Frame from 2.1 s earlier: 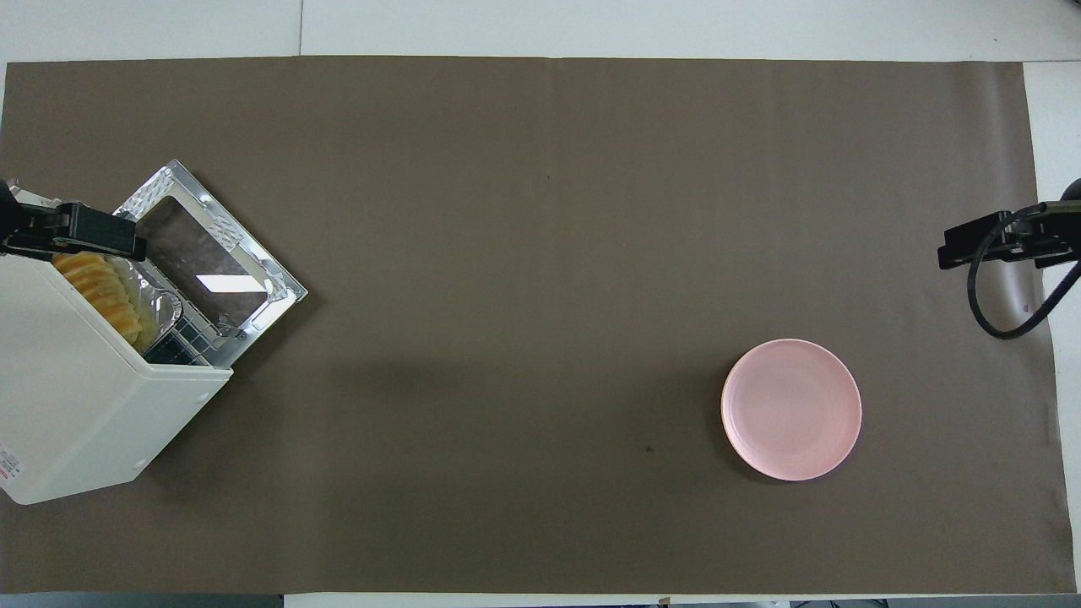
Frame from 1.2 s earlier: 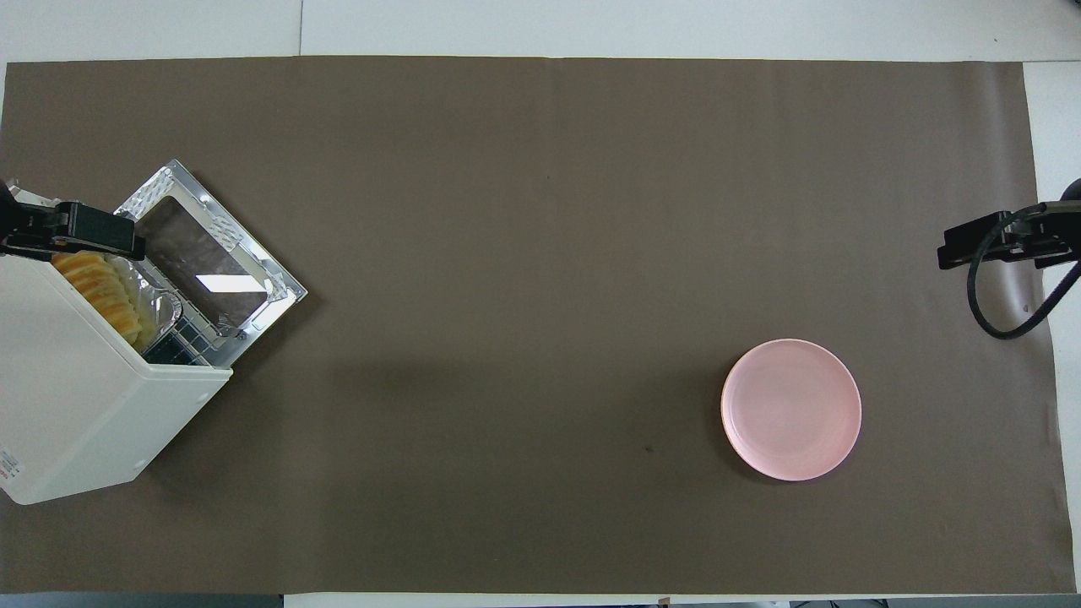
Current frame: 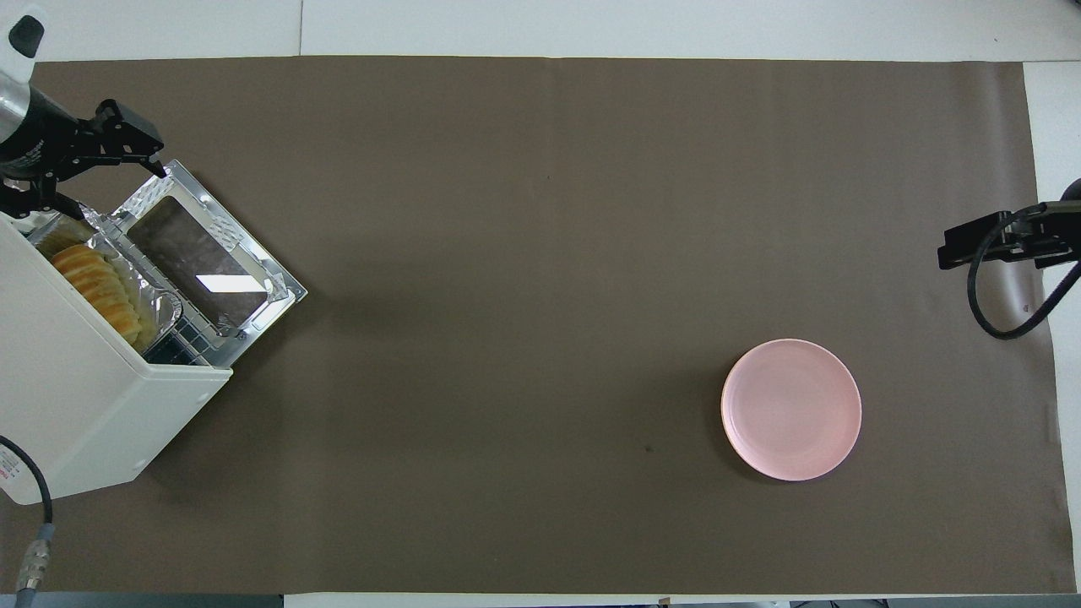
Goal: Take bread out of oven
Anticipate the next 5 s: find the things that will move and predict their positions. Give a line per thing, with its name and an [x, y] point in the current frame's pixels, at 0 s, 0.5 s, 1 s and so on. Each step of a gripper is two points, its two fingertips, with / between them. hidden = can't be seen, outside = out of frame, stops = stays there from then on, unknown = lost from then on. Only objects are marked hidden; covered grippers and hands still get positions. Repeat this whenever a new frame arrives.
foil tray: [105, 297] [105, 297] [105, 297] [105, 297] [111, 294] [152, 277] [240, 245] [362, 240] [448, 254] [512, 274] [565, 321]
golden ridged bread: [98, 296] [98, 296] [98, 296] [98, 296] [104, 295] [144, 282] [228, 247] hidden hidden [513, 272] [562, 317]
robot's left gripper: [155, 162]/[85, 207] [174, 191]/[119, 237] [167, 212]/[113, 259] [176, 221]/[124, 266] [188, 241]/[143, 279] [166, 244]/[165, 245] [286, 207]/[285, 208] [439, 231]/[438, 231] [503, 244]/[503, 244] [558, 290]/[557, 290] [611, 340]/[610, 340]

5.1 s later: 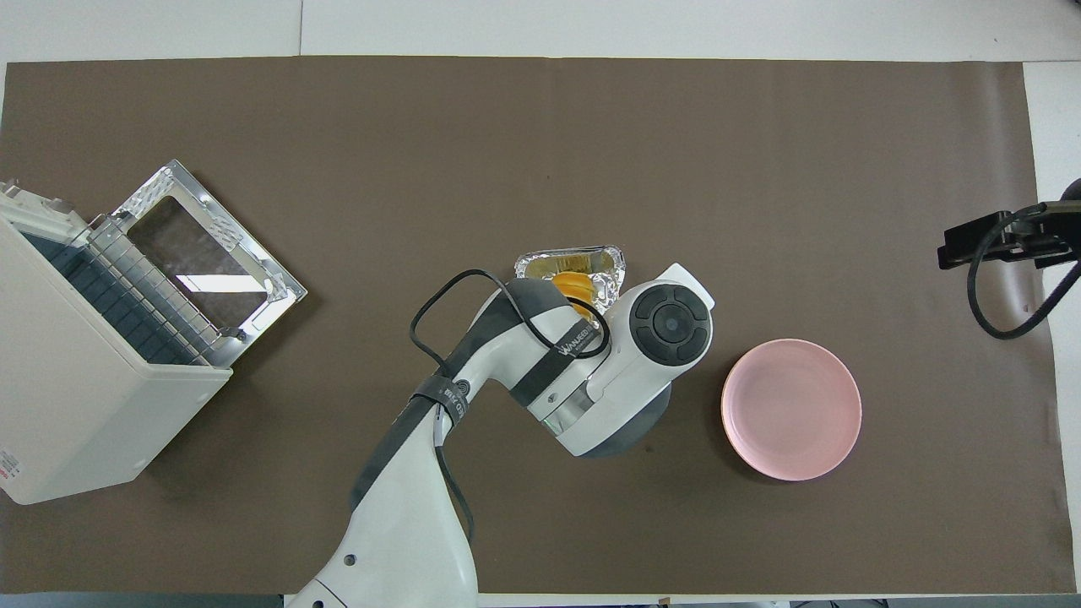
foil tray: [571, 326] [577, 323] [579, 324] [579, 324] [579, 324] [579, 324] [579, 324] [579, 324] [579, 324] [584, 321] [641, 265]
golden ridged bread: [568, 323] [571, 316] [571, 317] [571, 317] [571, 317] [571, 317] [571, 317] [571, 317] [571, 317] [576, 315] [631, 260]
robot's left gripper: [614, 340]/[613, 340] [617, 335]/[616, 335] [639, 298]/[592, 299] [505, 179]/[428, 197] [240, 149]/[150, 159] [172, 205]/[80, 220] [115, 256]/[21, 263] [123, 275]/[28, 281] [123, 279]/[29, 285] [119, 271]/[24, 278] [127, 268]/[34, 274]
robot's right gripper: [1037, 258]/[946, 259] [1038, 259]/[948, 260] [1017, 258]/[926, 262] [916, 269]/[830, 280] [766, 274]/[689, 279] [697, 311]/[628, 310] [644, 338]/[580, 336] [649, 342]/[589, 339] [643, 343]/[598, 339] [623, 342]/[622, 342] [682, 286]/[681, 286]

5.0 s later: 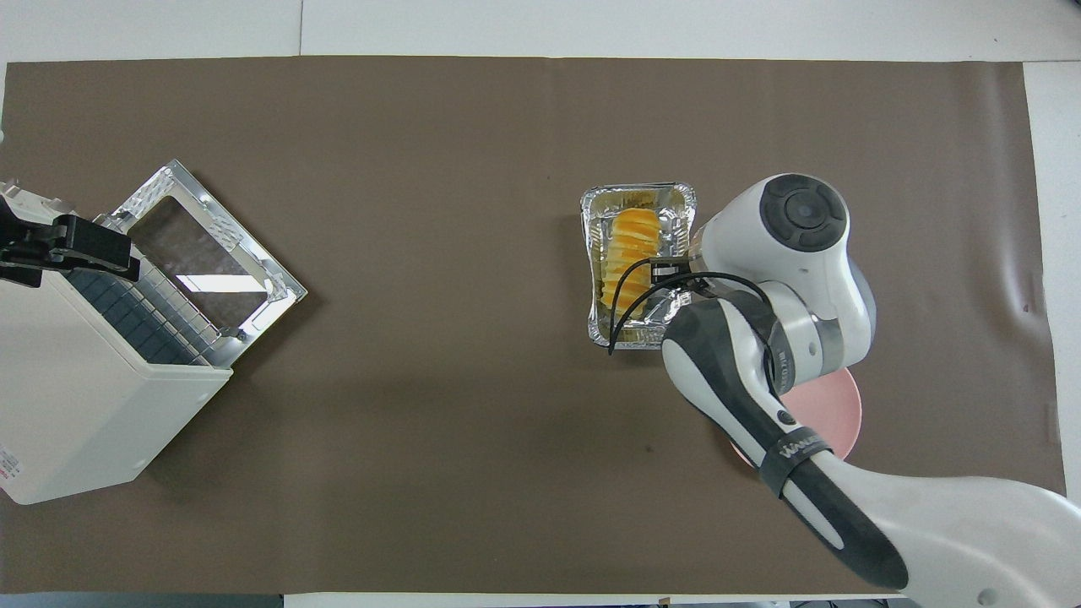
foil tray: [640, 265] [712, 249] [781, 253] [787, 255] [787, 255] [787, 255] [788, 254] [790, 253] stops
golden ridged bread: [630, 260] [699, 244] [764, 250] [768, 253] [768, 253] [768, 253] [770, 253] [772, 253] [785, 247] [832, 242] [848, 377]
robot's right gripper: [680, 287]/[679, 287] [784, 262]/[783, 262] [819, 274]/[818, 274] [838, 273]/[802, 274] [820, 265]/[761, 268] [812, 262]/[753, 264] [810, 266]/[755, 268] [787, 271]/[771, 271] [806, 257]/[801, 258] [871, 311]/[865, 311] [856, 402]/[850, 402]

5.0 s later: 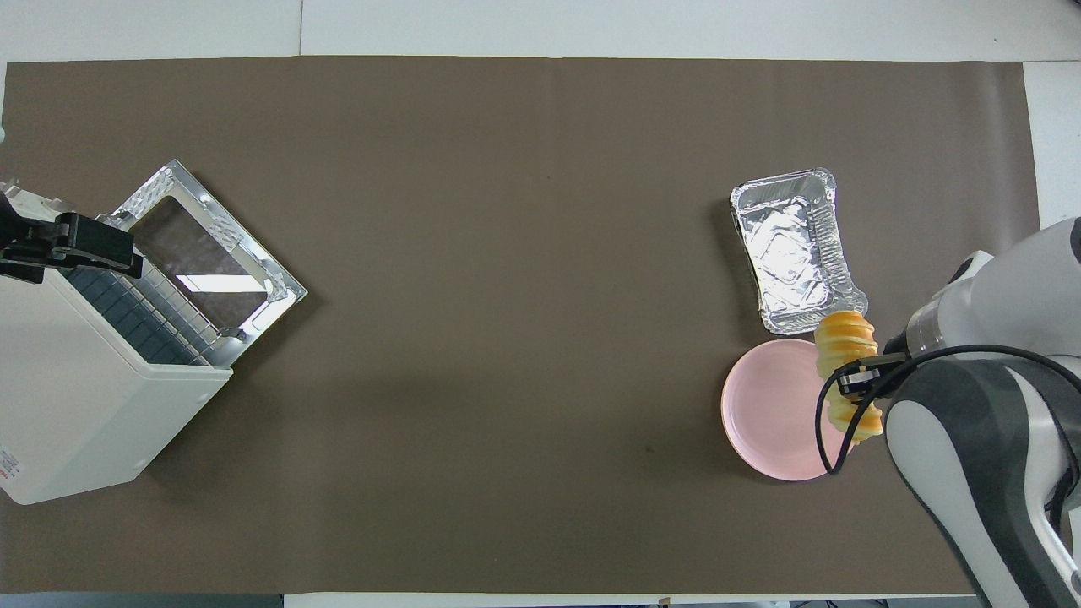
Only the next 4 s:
golden ridged bread: [850, 377] [803, 402] [790, 407] [787, 411] stops
robot's right gripper: [856, 401]/[850, 401] [807, 424]/[802, 425] [798, 427]/[793, 428] [796, 431]/[792, 432] [803, 423]/[779, 427] [880, 350]/[804, 361] [968, 307]/[875, 317] [1022, 280]/[927, 281] [1026, 280]/[931, 281]

